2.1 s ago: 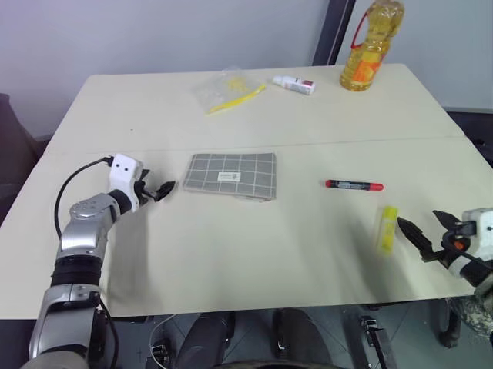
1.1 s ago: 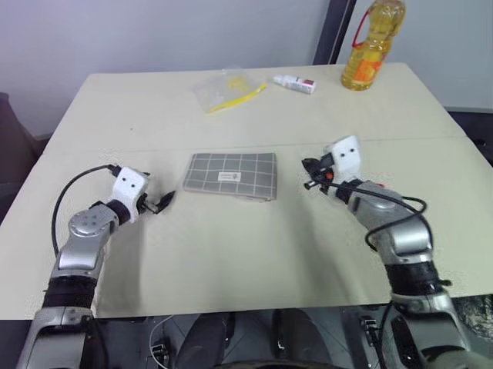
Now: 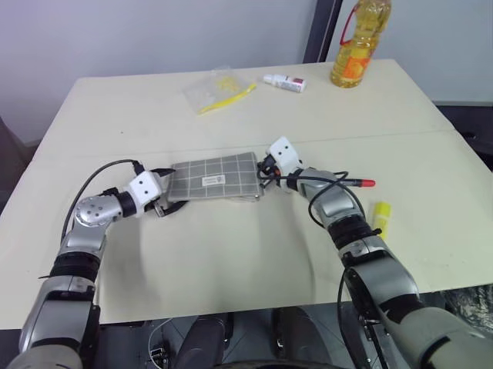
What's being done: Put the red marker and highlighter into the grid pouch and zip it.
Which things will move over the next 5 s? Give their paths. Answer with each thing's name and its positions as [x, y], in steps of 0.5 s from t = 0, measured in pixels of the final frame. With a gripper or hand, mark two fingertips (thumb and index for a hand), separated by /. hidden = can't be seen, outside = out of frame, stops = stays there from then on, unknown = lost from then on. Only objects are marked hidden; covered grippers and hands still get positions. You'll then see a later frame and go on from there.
grey grid pouch: [216, 178] [213, 178] [227, 153] [240, 152] [239, 170] [236, 181] [234, 184] [235, 185] [235, 186] [229, 191] [229, 191]
left gripper: [176, 170]/[189, 200] [183, 189]/[183, 198] [189, 171]/[195, 175] [205, 170]/[211, 174] [207, 185]/[213, 190] [203, 196]/[211, 204] [189, 196]/[201, 215] [177, 189]/[185, 216] [191, 183]/[191, 214] [202, 192]/[195, 222] [214, 205]/[210, 212]
right gripper: [258, 165]/[264, 161] [256, 165]/[262, 161] [275, 150]/[285, 145] [284, 158]/[304, 141] [289, 166]/[308, 151] [292, 167]/[300, 162] [286, 166]/[292, 163] [281, 165]/[287, 161] [270, 168]/[275, 163] [263, 169]/[268, 164] [261, 168]/[268, 162]
human hand: outside [440, 296]/[448, 301] [444, 305]/[451, 312] outside outside [451, 296]/[455, 301] outside outside [435, 293]/[442, 298] [432, 294]/[438, 302] outside

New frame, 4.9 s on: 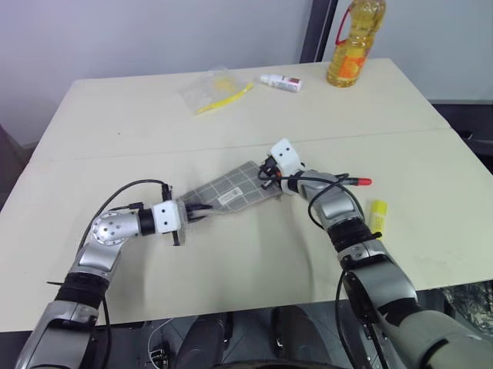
grey grid pouch: [228, 194] [235, 183] [242, 171] [247, 166] [258, 164] [275, 160] [264, 160] [271, 162] [285, 161] [295, 161] [281, 155]
yellow highlighter: [376, 222] hidden hidden hidden hidden hidden [385, 229] [385, 229] [387, 225] [389, 218] [351, 163]
left gripper: [213, 207]/[209, 214] [219, 196]/[217, 200] [224, 184]/[225, 186] [227, 179]/[230, 179] [236, 179]/[239, 179] [251, 180]/[255, 182] [239, 174]/[243, 176] [247, 177]/[251, 178] [259, 175]/[263, 177] [268, 174]/[272, 175] [253, 169]/[257, 171]
right gripper: [260, 169]/[265, 164] [266, 163]/[278, 154] [272, 157]/[291, 145] [277, 154]/[284, 151] [264, 169]/[268, 166] [260, 192]/[265, 186] [315, 187]/[332, 171] [360, 195]/[385, 185] [373, 206]/[394, 201] [383, 220]/[396, 217] [344, 172]/[360, 162]

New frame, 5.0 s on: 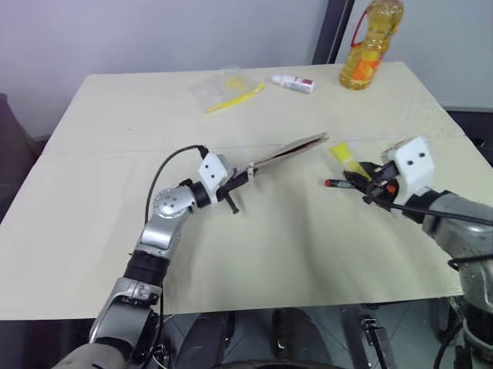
grey grid pouch: [281, 155] [281, 156] [282, 161] [280, 171] [279, 196] [270, 158] [268, 158] [272, 162] [275, 165] [279, 169] [283, 172]
red marker: [353, 184] [353, 184] [353, 184] hidden [353, 184] [353, 184] [353, 184] [350, 189] [345, 188] [338, 184] [331, 181]
yellow highlighter: [351, 163] [330, 161] [329, 163] [321, 177] [299, 206] [283, 154] [283, 153] [287, 157] [289, 161] [290, 166] [290, 171]
left gripper: [253, 169]/[257, 171] [253, 172]/[257, 174] [254, 176]/[258, 178] [247, 184]/[251, 190] [257, 200]/[253, 206] [243, 171]/[246, 173] [245, 174]/[249, 176] [247, 179]/[251, 181] [249, 181]/[253, 184] [252, 183]/[255, 186] [254, 185]/[257, 188]
right gripper: [344, 172]/[360, 162] [324, 171]/[340, 161] [323, 171]/[338, 162] [318, 186]/[330, 175] [293, 214]/[300, 200] [340, 170]/[365, 151] [341, 194]/[362, 178] [342, 193]/[351, 183] [340, 190]/[346, 182] [334, 187]/[340, 179] [329, 184]/[334, 175]

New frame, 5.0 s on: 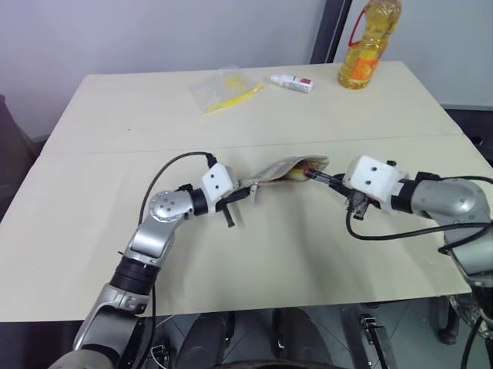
grey grid pouch: [283, 172] [280, 171] [283, 172] [284, 174] [285, 174] [286, 178] [286, 177] [290, 171] [287, 148] [294, 142] [291, 146]
red marker: [331, 181] [317, 178] [314, 181] [333, 176] [317, 184] [310, 183] [304, 181] [310, 167] [318, 127] [324, 118] [318, 127]
yellow highlighter: [290, 171] hidden hidden [290, 174] hidden [300, 176] hidden hidden [300, 133] [305, 126] [301, 126]
left gripper: [254, 185]/[257, 188] [254, 188]/[257, 191] [255, 188]/[258, 191] [255, 188]/[258, 191] [255, 188]/[258, 191] [257, 189]/[261, 193] [259, 191]/[262, 196] [264, 182]/[268, 184] [268, 158]/[272, 159] [276, 152]/[280, 153] [272, 156]/[275, 157]
right gripper: [329, 184]/[334, 175] [315, 182]/[318, 173] [313, 184]/[317, 175] [334, 180]/[337, 171] [317, 188]/[320, 178] [308, 187]/[311, 178] [300, 187]/[302, 178] [317, 178]/[328, 138] [289, 181]/[309, 149] [273, 175]/[292, 155] [283, 162]/[288, 156]

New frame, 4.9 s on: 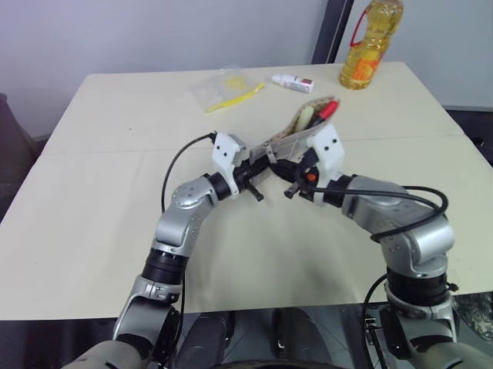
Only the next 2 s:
grey grid pouch: [291, 142] [288, 161] [279, 169] [270, 175] [263, 184]
red marker: [319, 120] [312, 153] [302, 162] [293, 172] [282, 190]
left gripper: [274, 154]/[277, 155] [261, 165]/[265, 165] [250, 175]/[254, 176] [241, 181]/[245, 182] [244, 184]/[248, 202]
right gripper: [270, 166]/[276, 161] [332, 144]/[337, 138] [337, 150]/[340, 145] [329, 163]/[333, 157] [316, 182]/[334, 157]

